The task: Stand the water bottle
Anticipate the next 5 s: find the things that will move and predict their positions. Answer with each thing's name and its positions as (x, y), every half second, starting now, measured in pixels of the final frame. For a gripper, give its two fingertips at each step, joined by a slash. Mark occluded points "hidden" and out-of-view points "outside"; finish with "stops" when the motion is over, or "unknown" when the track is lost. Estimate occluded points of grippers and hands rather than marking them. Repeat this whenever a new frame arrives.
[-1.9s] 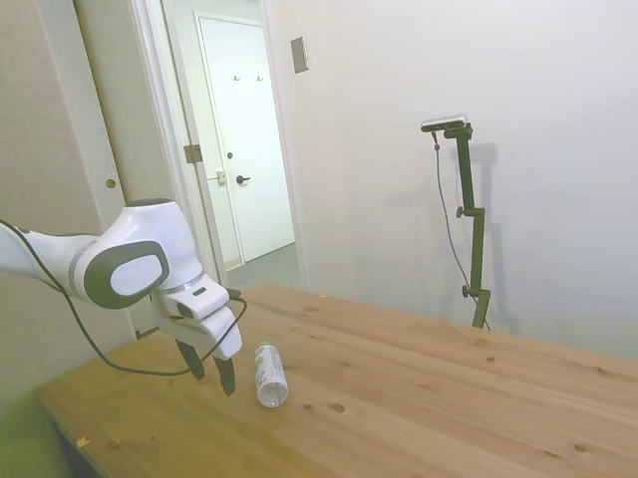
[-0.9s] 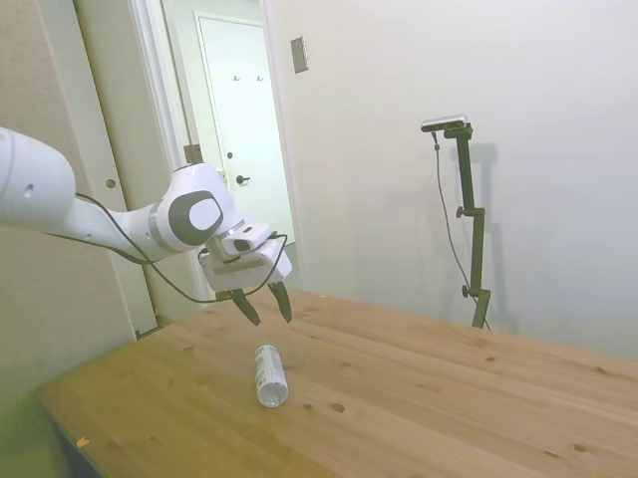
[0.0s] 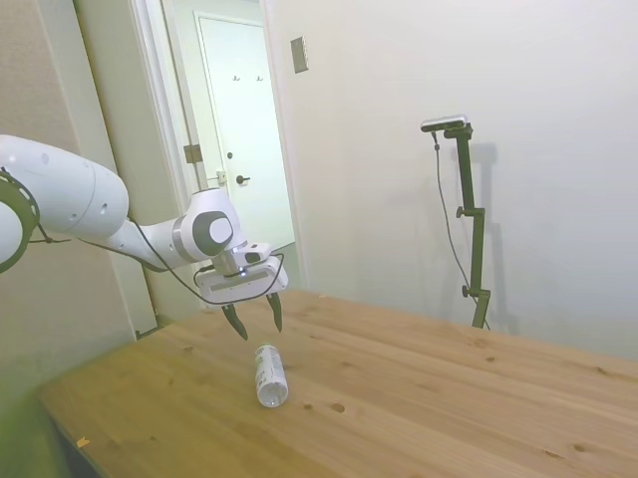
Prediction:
water bottle with green cap: (270, 374) (270, 374) (270, 374) (270, 374) (268, 375) (264, 372) (267, 343) (295, 322) (327, 313) (347, 299) (363, 295)
gripper: (280, 328)/(249, 336) (285, 340)/(254, 348) (286, 349)/(254, 357) (287, 349)/(255, 357) (280, 351)/(262, 355) (277, 351)/(269, 353) (288, 320)/(281, 319) (325, 292)/(320, 290) (357, 283)/(355, 282) (366, 253)/(366, 251) (377, 256)/(377, 254)

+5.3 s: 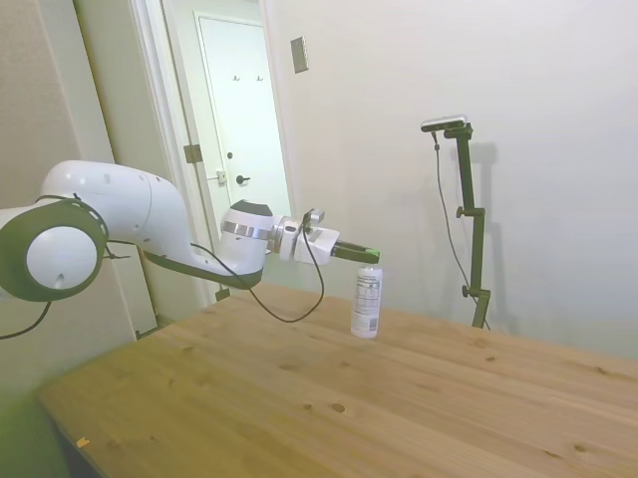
water bottle with green cap: (367, 296) (375, 295) (380, 297) (381, 299) stops
gripper: (376, 259)/(377, 256) (378, 259)/(378, 256) (385, 263)/(385, 260) (385, 266)/(385, 263) (385, 267)/(385, 263) (386, 270)/(386, 262) (385, 272)/(385, 261) (371, 267)/(371, 255) (314, 286)/(311, 276) (279, 311)/(266, 304) (257, 322)/(231, 318)

